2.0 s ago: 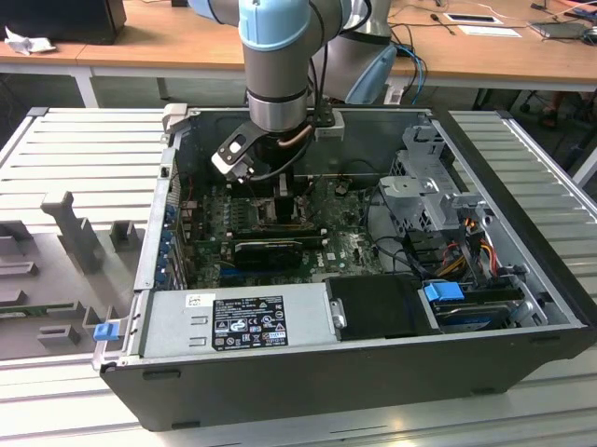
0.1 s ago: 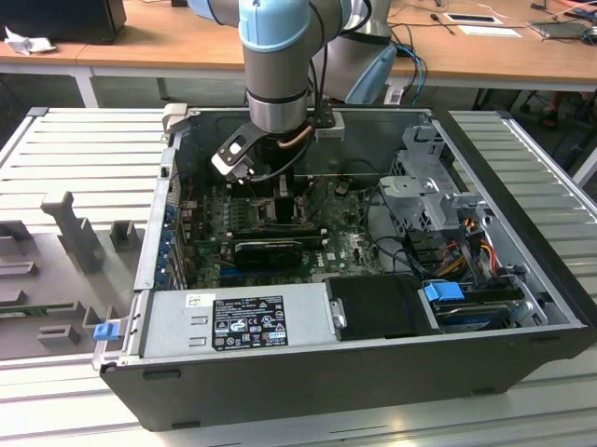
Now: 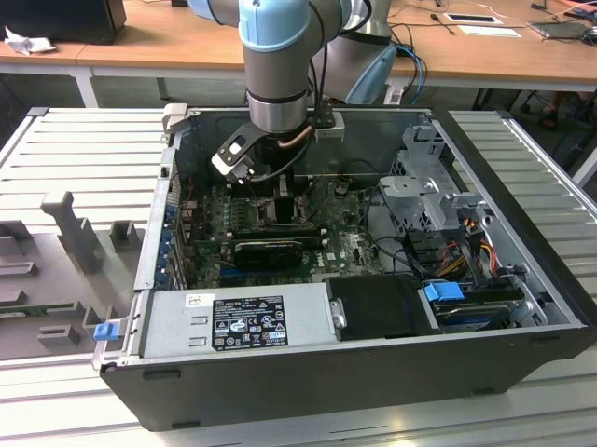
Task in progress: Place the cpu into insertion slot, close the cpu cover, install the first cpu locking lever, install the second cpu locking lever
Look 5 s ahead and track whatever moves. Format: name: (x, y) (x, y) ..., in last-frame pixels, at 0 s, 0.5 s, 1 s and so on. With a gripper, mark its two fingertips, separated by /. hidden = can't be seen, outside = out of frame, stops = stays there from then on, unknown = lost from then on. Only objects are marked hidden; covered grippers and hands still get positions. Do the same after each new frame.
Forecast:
gripper: (284, 225)/(283, 204) (285, 226)/(283, 204) (285, 225)/(283, 203) (285, 221)/(283, 200) (284, 217)/(283, 204) (284, 211)/(284, 208) (284, 208)/(284, 208) (284, 207)/(284, 206) (284, 206)/(284, 205) (291, 206)/(291, 206) (292, 202)/(292, 202)

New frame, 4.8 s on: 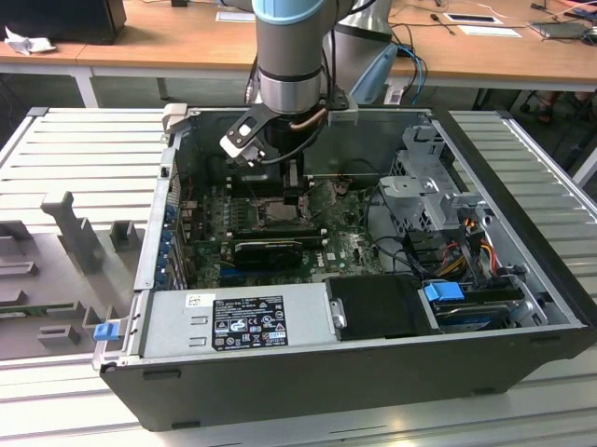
gripper: (291, 205)/(291, 204) (292, 195)/(292, 195) (295, 193)/(295, 193) (298, 189)/(298, 189) (306, 188)/(306, 188) (317, 188)/(317, 188) (326, 188)/(326, 188) (335, 188)/(335, 188) (340, 189)/(340, 189) (346, 190)/(346, 190) (345, 194)/(345, 193)

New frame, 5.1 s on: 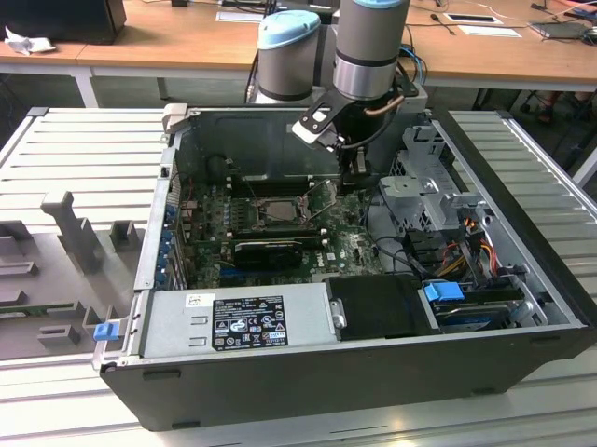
metal CPU socket cover: (319, 199) (318, 198) (316, 197) (313, 196) (311, 195) (308, 195) (302, 195) (290, 204) (282, 210) stops
gripper: (345, 194)/(345, 194) (339, 194)/(339, 194) (335, 194)/(335, 194) (333, 194)/(333, 194) (329, 194)/(329, 194) (323, 194)/(322, 194) (314, 195)/(313, 195) (301, 198)/(301, 198) (294, 203)/(294, 203) (289, 203)/(289, 203) (286, 203)/(286, 203)

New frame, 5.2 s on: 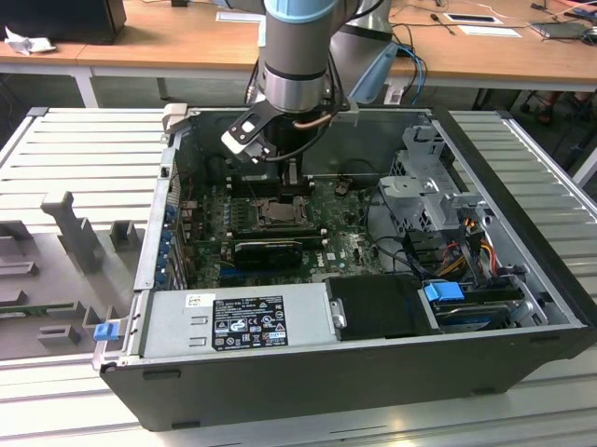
gripper: (285, 203)/(285, 203) (282, 203)/(282, 203) (281, 203)/(281, 202) (281, 200)/(281, 200) (281, 198)/(281, 198) (281, 190)/(281, 190) (283, 183)/(283, 182) stops

